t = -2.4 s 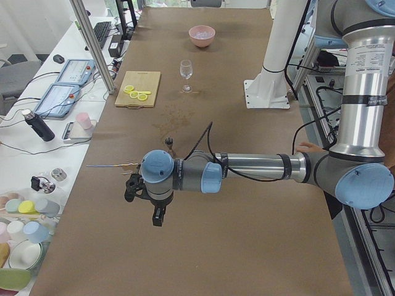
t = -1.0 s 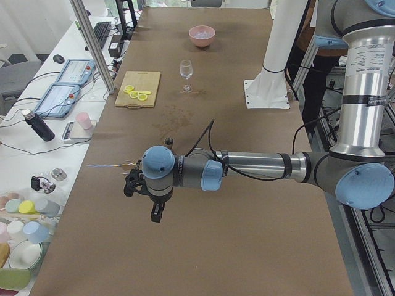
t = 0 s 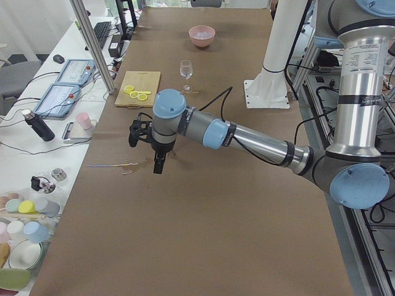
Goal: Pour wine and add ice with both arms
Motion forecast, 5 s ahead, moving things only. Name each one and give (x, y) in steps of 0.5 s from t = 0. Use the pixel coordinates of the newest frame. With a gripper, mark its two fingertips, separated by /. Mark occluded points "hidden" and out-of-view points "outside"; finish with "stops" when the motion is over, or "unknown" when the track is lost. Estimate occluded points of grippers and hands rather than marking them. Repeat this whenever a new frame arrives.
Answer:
robot's left gripper: (158, 170)/(161, 149) (169, 145)/(169, 126) (178, 141)/(176, 123) (189, 139)/(185, 123) (197, 141)/(192, 127) (193, 143)/(189, 130) (189, 148)/(185, 136) (185, 148)/(181, 136) (179, 152)/(175, 140) (172, 154)/(168, 142) (171, 156)/(167, 145)

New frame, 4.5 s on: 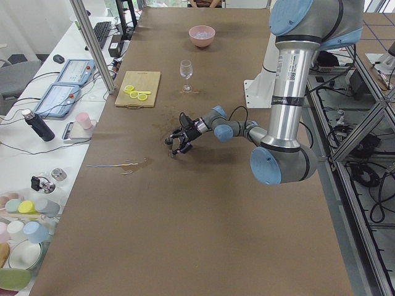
steel jigger: (170, 147) (170, 148) (170, 148) (168, 132) (170, 112) (177, 83) (183, 69) (189, 64) (195, 58) stops
robot's left gripper: (173, 154)/(168, 142) (171, 156)/(167, 145) (168, 154)/(166, 150) (165, 145)/(164, 142) (165, 113)/(165, 110) (172, 84)/(173, 81) (183, 74)/(185, 72) (188, 66)/(189, 64) (193, 60)/(195, 58) (196, 61)/(198, 60) (195, 62)/(197, 61)

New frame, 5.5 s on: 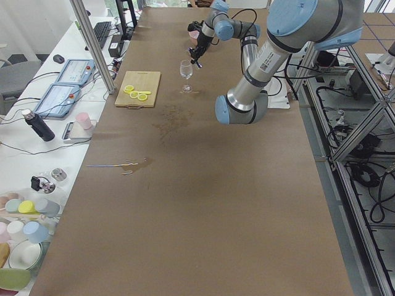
steel jigger: (194, 58) (195, 58) (195, 57) (196, 57) (196, 54) (195, 52) (195, 50) (194, 49) (193, 50) (190, 53) (185, 62)
robot's left gripper: (192, 64)/(194, 63) (192, 66)/(194, 65) (193, 64)/(196, 63) (194, 62)/(196, 62) (194, 58)/(196, 58) (192, 57)/(195, 58) (193, 54)/(195, 55) (192, 54)/(194, 56) (191, 57)/(193, 57) (187, 54)/(189, 53) (181, 63)/(182, 62)

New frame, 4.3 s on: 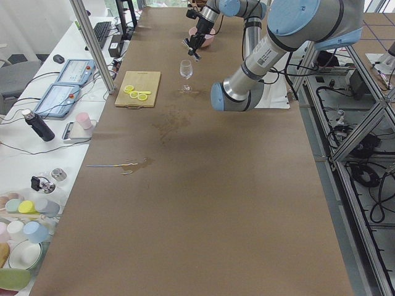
steel jigger: (192, 50) (186, 59) (181, 68) (180, 86) (179, 103) (179, 117) (182, 120) (185, 123) (188, 126) stops
robot's left gripper: (189, 55)/(191, 55) (182, 59)/(183, 58) (178, 75)/(179, 73) (174, 95)/(174, 93) (170, 114)/(169, 111) (177, 124)/(176, 121) (183, 129)/(182, 126) (185, 130)/(184, 127) (185, 130)/(183, 128) (186, 133)/(183, 126) (189, 133)/(184, 123)

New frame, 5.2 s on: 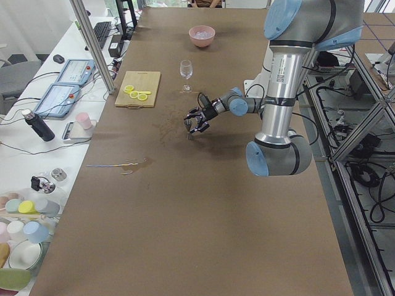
robot's left gripper: (190, 132)/(184, 121) (198, 120)/(193, 110) (202, 98)/(198, 88) (187, 93)/(187, 86) (158, 108)/(164, 99) (143, 128)/(150, 116) (143, 135)/(149, 123) stops
robot's right gripper: (193, 3)/outside (194, 3)/outside (193, 3)/outside (192, 6)/(191, 2) (193, 14)/(192, 10) (196, 27)/(192, 21) (199, 33)/(193, 27) (203, 36)/(197, 31) (204, 37)/(199, 33) (203, 37)/(200, 35) (201, 35)/(200, 35)

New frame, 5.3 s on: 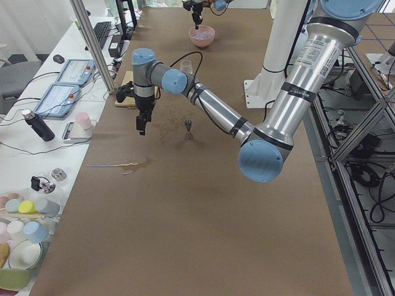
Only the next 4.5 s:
clear ice cube: (202, 35) (202, 35) (202, 35) (202, 35) (202, 35) (202, 35) (202, 35) (201, 33) (198, 28) (189, 19)
robot's right gripper: (197, 29)/(197, 29) (195, 26)/(195, 26) (198, 33)/(198, 33) (202, 33)/(197, 29) (204, 33)/(198, 30) (205, 36)/(199, 32) (204, 36)/(200, 33) (203, 36)/(201, 34) (200, 30)/(198, 28) (190, 19)/(189, 18)

